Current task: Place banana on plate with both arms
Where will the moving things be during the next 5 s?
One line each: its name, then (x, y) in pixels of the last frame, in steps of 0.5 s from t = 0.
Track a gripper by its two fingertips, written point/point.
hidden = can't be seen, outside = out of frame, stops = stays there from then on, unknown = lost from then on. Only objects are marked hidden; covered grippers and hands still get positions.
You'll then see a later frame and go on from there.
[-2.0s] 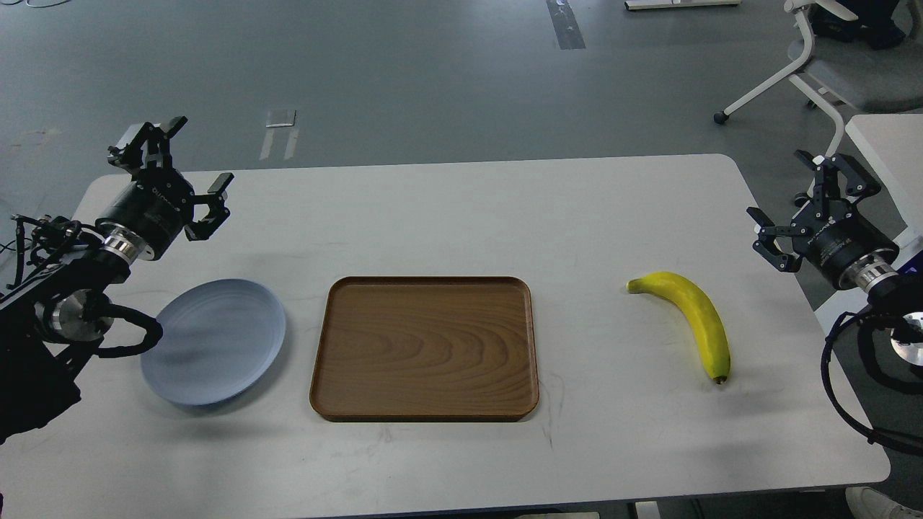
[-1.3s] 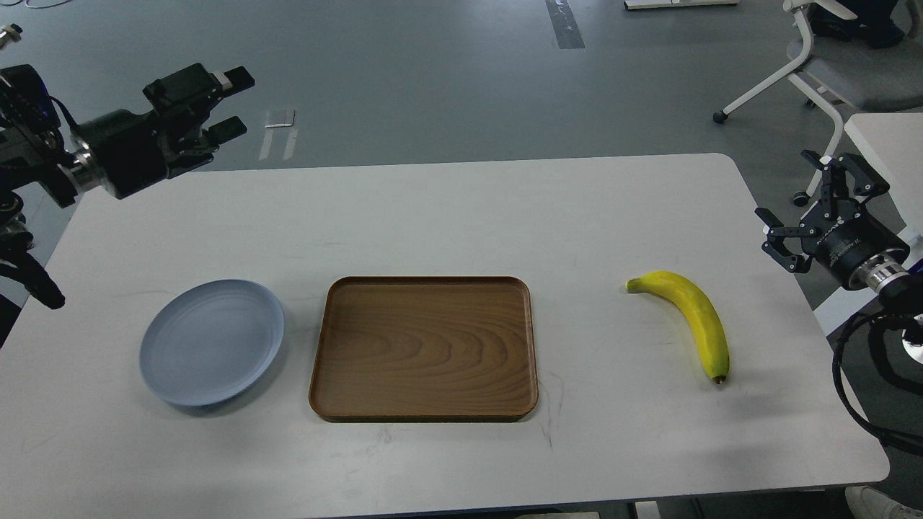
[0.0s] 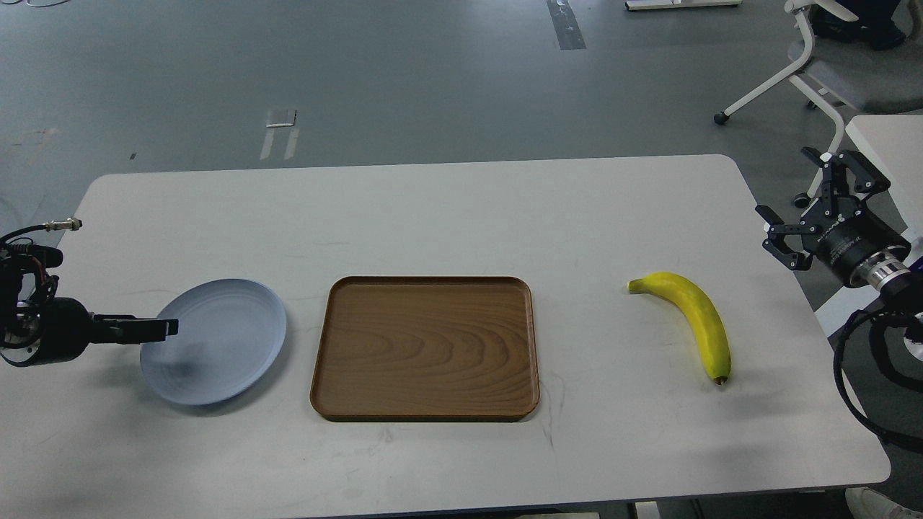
light blue plate: (213, 342) (213, 342) (225, 339) (256, 332) (334, 324) (412, 316) (454, 323) (461, 332) (469, 341) stops
robot's left gripper: (176, 329)/(128, 326) (181, 328)/(150, 327) (174, 328)/(174, 328) (169, 312)/(169, 312) (216, 231)/(216, 231) (392, 238)/(392, 238) (418, 281)/(418, 281) (415, 297)/(415, 297) (436, 302)/(397, 287) (412, 150)/(388, 185) (184, 102)/(229, 155)
robot's right gripper: (814, 153)/(767, 206) (816, 155)/(770, 207) (815, 157)/(769, 210) (815, 157)/(770, 210) (815, 157)/(770, 210) (816, 163)/(771, 216) (820, 165)/(775, 217) (825, 164)/(780, 216) (827, 164)/(782, 216) (828, 163)/(782, 215) (850, 174)/(805, 226)

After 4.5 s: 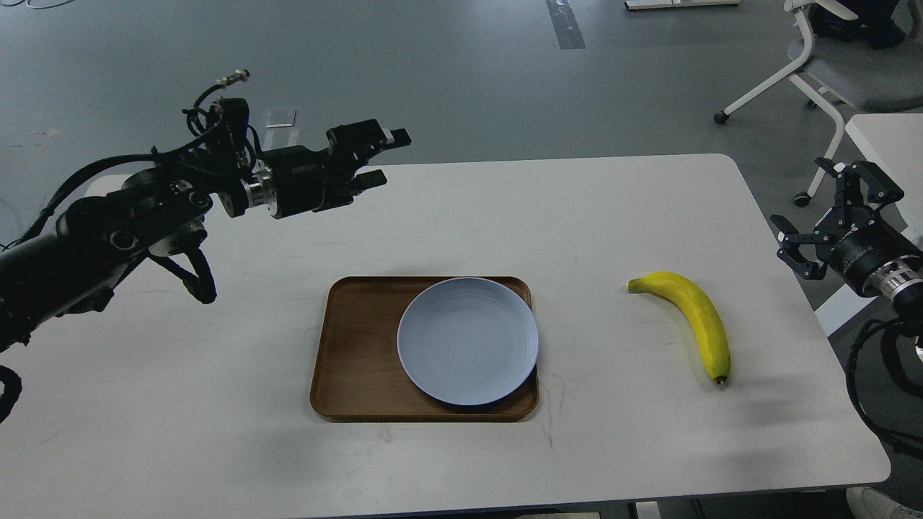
yellow banana: (691, 316) (691, 316) (691, 316) (691, 316) (691, 316) (691, 316) (685, 301) (667, 254) (576, 244) (493, 287) (477, 304)
robot's left gripper: (407, 143)/(386, 181) (182, 103)/(227, 156) (178, 119)/(227, 169) (176, 114)/(226, 165) (175, 113)/(224, 164) (171, 114)/(220, 165) (164, 111)/(213, 162) (165, 107)/(216, 159) (173, 104)/(224, 157) stops
robot's right gripper: (828, 163)/(782, 215) (851, 174)/(806, 226) (858, 118)/(835, 176) (673, 177)/(711, 189) (687, 299)/(731, 286) (691, 316)/(733, 303) (705, 320)/(705, 320) (691, 278)/(691, 278) (550, 239)/(550, 239) (494, 291)/(494, 291) (486, 310)/(491, 306)

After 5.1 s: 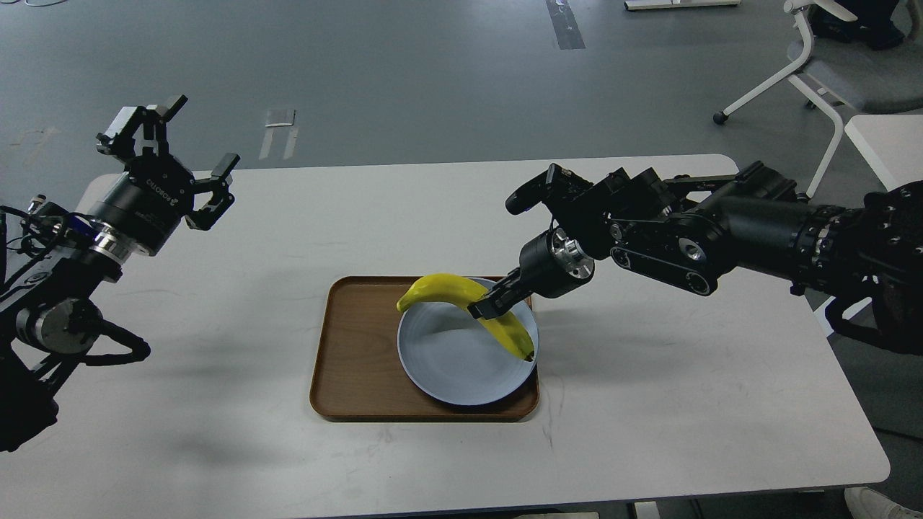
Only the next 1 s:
robot's right gripper: (477, 313)/(487, 305) (468, 313)/(505, 287) (528, 101)/(560, 131)

